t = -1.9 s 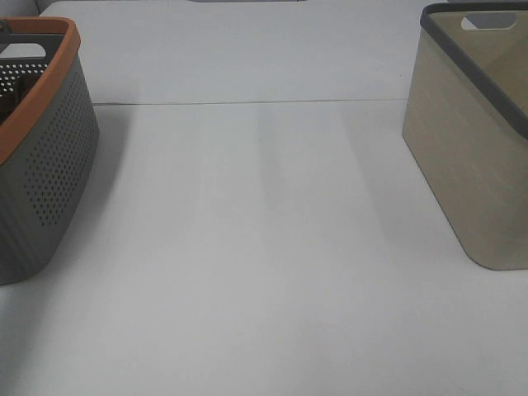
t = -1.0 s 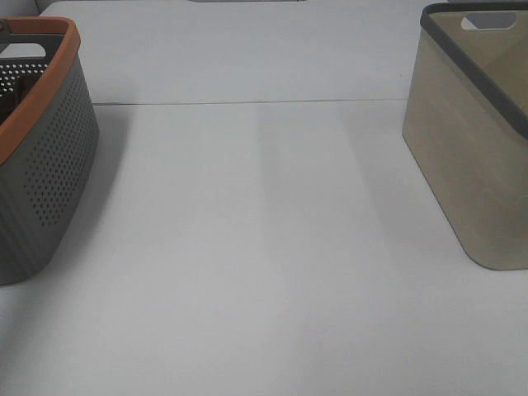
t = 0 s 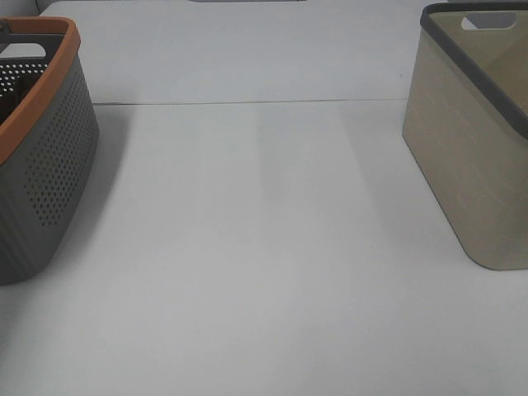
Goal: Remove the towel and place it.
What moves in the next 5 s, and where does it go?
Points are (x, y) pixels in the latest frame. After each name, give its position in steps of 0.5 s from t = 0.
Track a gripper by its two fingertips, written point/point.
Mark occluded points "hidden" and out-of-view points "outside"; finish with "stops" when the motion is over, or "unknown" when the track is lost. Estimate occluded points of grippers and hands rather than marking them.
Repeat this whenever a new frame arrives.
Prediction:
brown towel: hidden hidden hidden hidden hidden (30, 45) (97, 45) (187, 49) (334, 68) (261, 78) (273, 77)

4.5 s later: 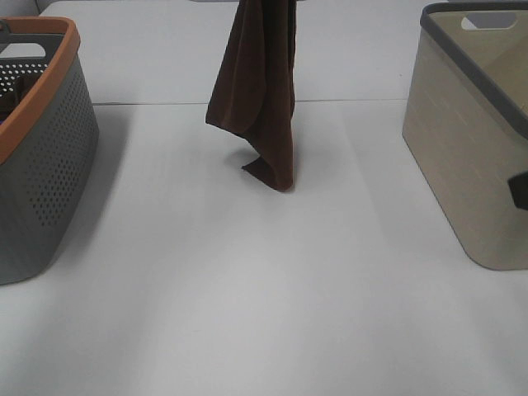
brown towel: (260, 78) (273, 77) (285, 76) (297, 74) (294, 74) (292, 74) (295, 73) (295, 73) (294, 72) (293, 72) (288, 74)
right gripper: outside outside outside (317, 137)/(372, 101) (311, 146)/(364, 110) (300, 158)/(357, 121) (307, 151)/(362, 115) (308, 150)/(360, 115) (304, 142)/(356, 110) (305, 118)/(348, 97) (323, 112)/(329, 109)

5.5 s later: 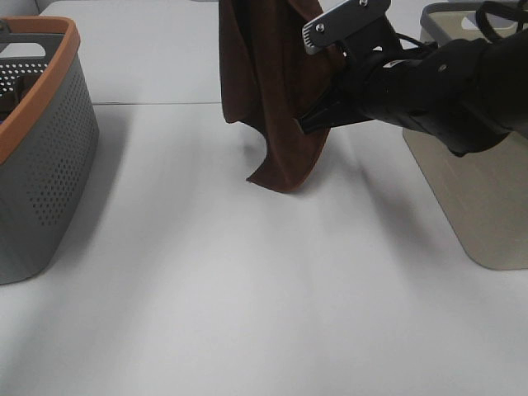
brown towel: (278, 70) (259, 63) (250, 54) (255, 40) (256, 49) (251, 78) (257, 112) (263, 155) (265, 167) (265, 182) (260, 215)
left gripper: outside outside outside outside outside (135, 29)/(141, 29) (144, 63)/(150, 63) (148, 135)/(154, 135) (146, 180)/(152, 180) (138, 209)/(149, 211) (105, 186)/(167, 214)
right gripper: (340, 66)/(345, 64) outside outside outside (342, 23)/(347, 24) (341, 46)/(346, 48) (350, 100)/(356, 103) (360, 157)/(366, 159) (366, 199)/(372, 199) (367, 225)/(377, 225) (350, 215)/(405, 212)

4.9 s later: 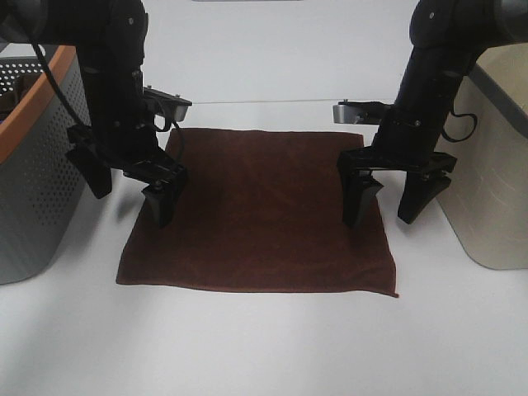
left gripper: (102, 196)/(163, 225) (121, 118)/(190, 139) outside outside outside outside outside outside outside outside outside
right gripper: (351, 226)/(405, 222) (344, 147)/(403, 147) outside outside outside outside outside outside outside outside outside

